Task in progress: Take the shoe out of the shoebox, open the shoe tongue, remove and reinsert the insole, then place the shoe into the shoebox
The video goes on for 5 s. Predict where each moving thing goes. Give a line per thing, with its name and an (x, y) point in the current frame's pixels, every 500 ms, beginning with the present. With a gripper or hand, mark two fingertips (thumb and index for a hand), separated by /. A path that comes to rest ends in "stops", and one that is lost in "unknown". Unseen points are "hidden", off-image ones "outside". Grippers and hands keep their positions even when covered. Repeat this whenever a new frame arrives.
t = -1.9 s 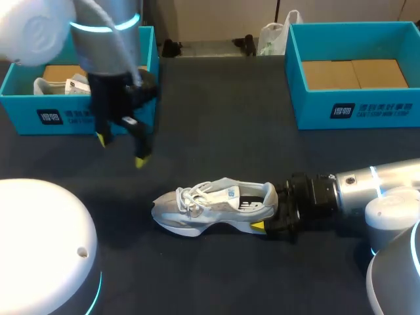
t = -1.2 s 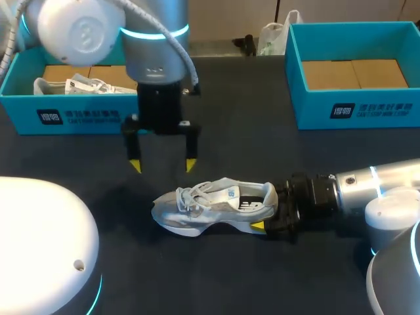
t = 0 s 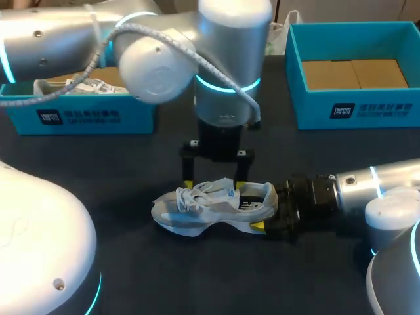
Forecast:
robot's left gripper: (193, 187)/(233, 186) (210, 187)/(247, 189) (210, 191)/(244, 196) (204, 195)/(237, 202) (206, 193)/(229, 199) (207, 193)/(220, 196) (208, 190)/(210, 190) (189, 188)/(191, 188) (172, 193)/(174, 193) (161, 203)/(175, 201) (154, 196)/(173, 195)

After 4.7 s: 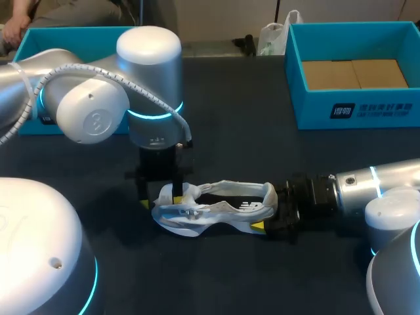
human hand: (22, 35)/(14, 45) outside outside outside outside outside (30, 24)/(21, 31) (29, 25)/(21, 33) (28, 28)/(20, 37) (26, 31)/(20, 40) (21, 33)/(16, 44)
robot's left gripper: (150, 205)/(172, 202) (157, 182)/(176, 182) (172, 155)/(188, 160) (200, 149)/(201, 149) (213, 156)/(213, 157) (224, 164)/(224, 164) (234, 184)/(234, 185) (240, 190)/(239, 190) (239, 200)/(239, 201) (238, 201)/(238, 202) (230, 213)/(230, 213)

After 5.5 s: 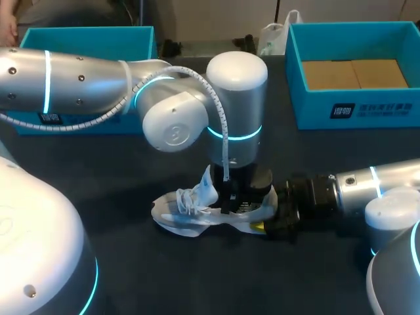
blue and black insole: (217, 207) (217, 208) (217, 208) (217, 206) (219, 203) (222, 199) (224, 196) (227, 195) (229, 196) hidden hidden
robot's left gripper: (228, 213)/(227, 219) (230, 207)/(229, 219) (229, 202)/(228, 215) (228, 202)/(228, 206) (227, 200)/(227, 202) (224, 195)/(224, 197) (235, 190)/(236, 192) (244, 179)/(247, 197) (242, 183)/(247, 205) (246, 189)/(251, 207) (250, 189)/(256, 206)

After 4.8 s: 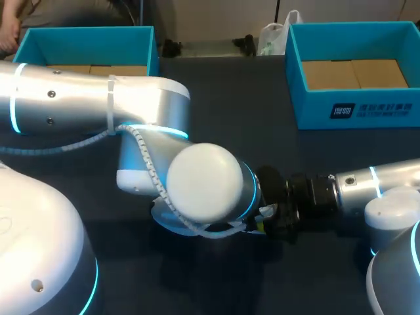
robot's left gripper: (248, 190)/(254, 207) (249, 188)/(255, 205) (247, 187)/(252, 200) (248, 193)/(250, 198) (244, 190)/(249, 205) (248, 193)/(249, 195) (251, 188)/(253, 193) (246, 188)/(251, 201) (245, 185)/(251, 201) (246, 184)/(251, 195) (250, 190)/(251, 192)

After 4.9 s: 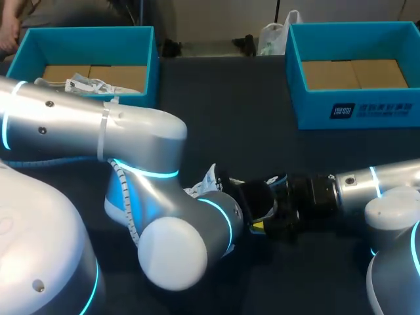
blue and black insole: (234, 194) (245, 181) (256, 168) (262, 155) (249, 143) (242, 133) (243, 121) (227, 116) (217, 103) (202, 96) (192, 99)
human hand: (18, 37)/(14, 50) (18, 37)/(14, 50) (18, 37)/(14, 50) (18, 37)/(14, 50) (18, 37)/(14, 50) (18, 37)/(14, 50) (17, 37)/(12, 50) outside outside outside (20, 30)/(14, 41)
robot's left gripper: (248, 192)/(249, 193) (265, 181)/(266, 183) (281, 160)/(282, 162) (285, 144)/(285, 146) (264, 127)/(264, 128) (259, 127)/(259, 128) (258, 107)/(258, 107) (238, 107)/(238, 108) (225, 90)/(225, 91) (210, 80)/(209, 81) (197, 87)/(197, 88)

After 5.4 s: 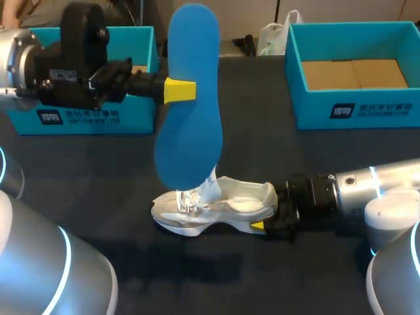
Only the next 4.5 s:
robot's right gripper: (250, 226)/(249, 200) (250, 226)/(250, 200) (254, 227)/(254, 198) (263, 222)/(263, 195) (268, 216)/(269, 189) (267, 213)/(269, 186) (264, 209)/(267, 181) (261, 209)/(264, 182) (256, 202)/(258, 174) (245, 194)/(246, 166)

